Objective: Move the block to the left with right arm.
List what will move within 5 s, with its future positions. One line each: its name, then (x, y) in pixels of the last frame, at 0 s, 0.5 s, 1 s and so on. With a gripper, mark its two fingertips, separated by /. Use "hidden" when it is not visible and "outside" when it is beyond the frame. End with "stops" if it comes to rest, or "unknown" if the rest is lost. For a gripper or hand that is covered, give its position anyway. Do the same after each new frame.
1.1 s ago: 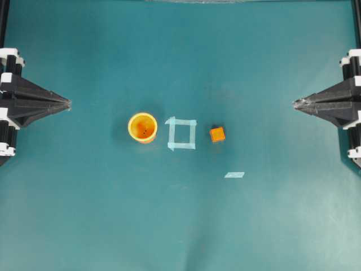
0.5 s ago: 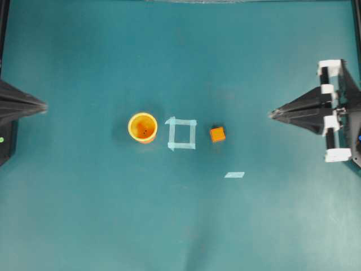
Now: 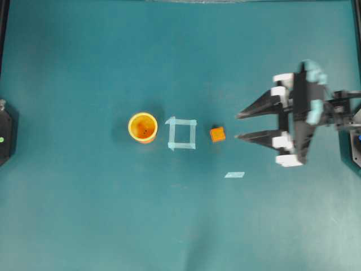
orange block: (217, 134) hidden hidden hidden (223, 137) (186, 130) (140, 120) (111, 115) (87, 110) (63, 106) (68, 117)
robot's right gripper: (238, 144)/(237, 108) (217, 151)/(214, 119) (212, 145)/(209, 113) (212, 152)/(209, 121) (217, 153)/(215, 123) (199, 144)/(201, 118) (144, 132)/(146, 103) (73, 114)/(77, 81) (55, 115)/(59, 84) (55, 118)/(60, 87) (61, 129)/(65, 98)

